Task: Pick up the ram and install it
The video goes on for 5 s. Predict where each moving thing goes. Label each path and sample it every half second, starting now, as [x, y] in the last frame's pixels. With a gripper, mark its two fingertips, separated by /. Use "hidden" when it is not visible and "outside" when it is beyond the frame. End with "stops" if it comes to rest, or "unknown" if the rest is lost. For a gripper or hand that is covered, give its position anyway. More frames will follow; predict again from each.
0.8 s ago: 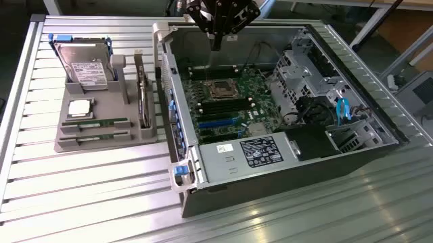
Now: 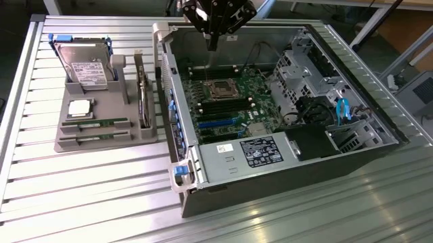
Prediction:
gripper: [212, 48]/[212, 48] [203, 49]/[203, 49] [182, 49]/[182, 49] [161, 50]/[161, 50] [135, 51]/[135, 51] [112, 51]/[112, 51] [97, 52]/[97, 52] [84, 52]/[84, 52] [80, 52]/[80, 52] stops

